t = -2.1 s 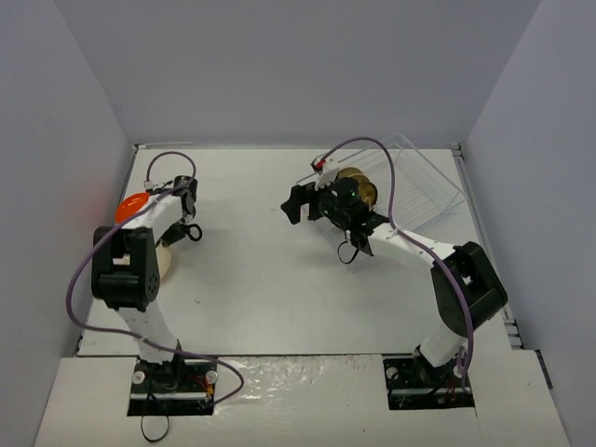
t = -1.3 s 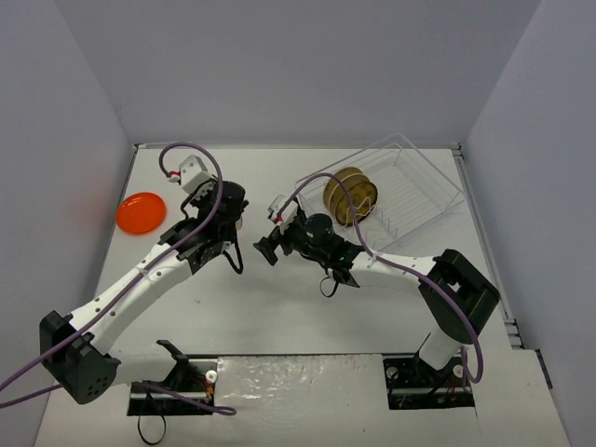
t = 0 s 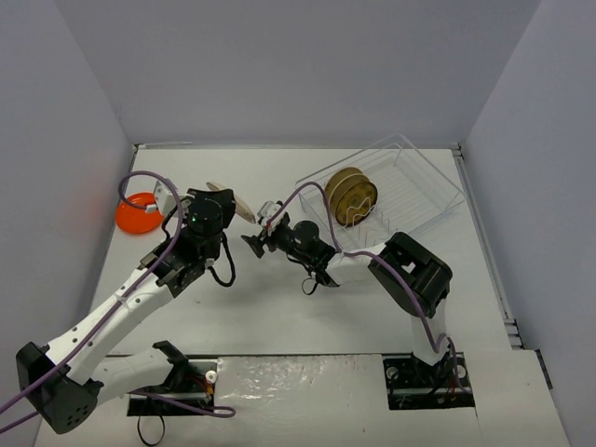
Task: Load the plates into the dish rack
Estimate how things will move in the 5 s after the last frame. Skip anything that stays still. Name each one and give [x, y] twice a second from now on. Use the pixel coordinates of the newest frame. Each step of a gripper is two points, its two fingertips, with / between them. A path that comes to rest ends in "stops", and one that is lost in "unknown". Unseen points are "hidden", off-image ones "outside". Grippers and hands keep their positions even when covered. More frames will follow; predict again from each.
cream plate with dark patch: [231, 202] [230, 203] [231, 203] [237, 195] [279, 150] [353, 142] [371, 168] [364, 180] [356, 187] [356, 194] [357, 203]
robot's left gripper: [227, 190]/[227, 189] [225, 192]/[225, 192] [228, 191]/[228, 191] [224, 200]/[239, 175] [195, 181]/[228, 167] [154, 216]/[183, 196] [160, 222]/[187, 203] [153, 227]/[180, 206] [146, 230]/[173, 208] stops
robot's right gripper: [246, 233]/[260, 214] [247, 222]/[260, 201] [244, 211]/[247, 206] [253, 193]/[254, 192] [303, 129]/[303, 128] [370, 141]/[370, 140] [388, 168]/[387, 167] [374, 173]/[374, 172] [366, 181]/[366, 180] [364, 186]/[364, 186] [358, 196]/[358, 195]

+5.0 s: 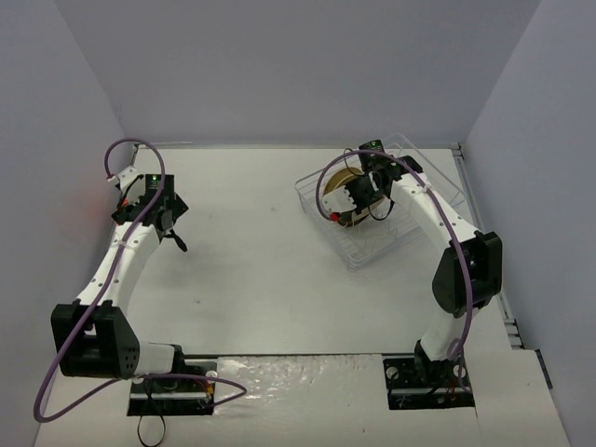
orange plate: [141, 213] [141, 213] [141, 213] [141, 213] [141, 213] [141, 213] [143, 211] [140, 208] [149, 211] [199, 192] [261, 201]
robot's left gripper: [144, 231]/[170, 210] [142, 234]/[168, 212] [134, 240]/[158, 217] [123, 258]/[141, 231] [129, 251]/[143, 226] [129, 236]/[140, 212] [129, 229]/[133, 218] [127, 227]/[128, 225] [130, 224]/[130, 224] [174, 191]/[174, 191] [238, 186]/[238, 186]
robot's right gripper: [358, 195]/[358, 194] [358, 198]/[355, 192] [358, 195]/[350, 175] [353, 135]/[384, 113] [386, 146]/[420, 154] [402, 141]/[435, 156] [401, 148]/[433, 163] [403, 151]/[435, 166] [396, 155]/[430, 167] [363, 166]/[395, 165] [297, 207]/[319, 189]

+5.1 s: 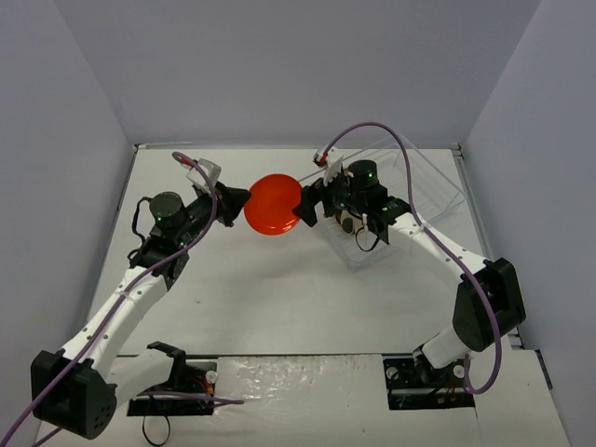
orange plate: [274, 204] [280, 214] [301, 182] [356, 140] [387, 171] [388, 192] [371, 195] [367, 200] [366, 207] [367, 214] [368, 218]
robot's left gripper: [248, 191]/[248, 191] [258, 200]/[258, 200] [244, 184]/[268, 199] [207, 186]/[241, 192] [200, 207]/[233, 208] [202, 205]/[235, 206] [192, 208]/[226, 207] [187, 209]/[222, 207] stops
robot's right gripper: [295, 210]/[316, 191] [296, 204]/[298, 202] [305, 194]/[305, 193] [378, 125]/[378, 125] [411, 169]/[411, 168] [395, 177]/[395, 177] [374, 175]/[374, 174] [374, 181]/[374, 181] [373, 191]/[373, 191] [368, 200]/[367, 199] [366, 203]/[361, 192]

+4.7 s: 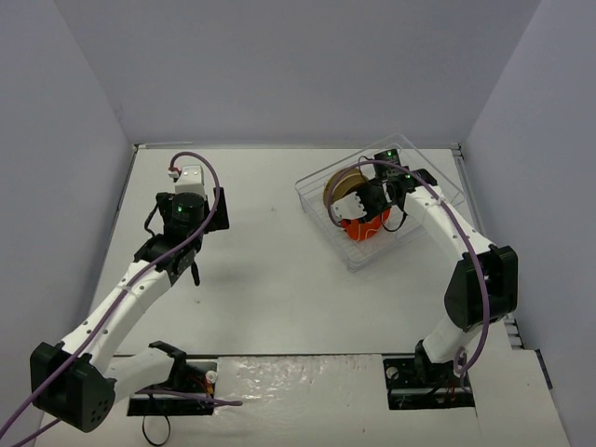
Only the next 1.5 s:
robot's left gripper: [184, 211]/[219, 208] [188, 206]/[222, 204] [181, 205]/[212, 198] [173, 207]/[203, 197]
robot's right gripper: [368, 203]/[364, 195] [376, 182]/[376, 158] [410, 147]/[445, 132] [441, 186]/[468, 209]

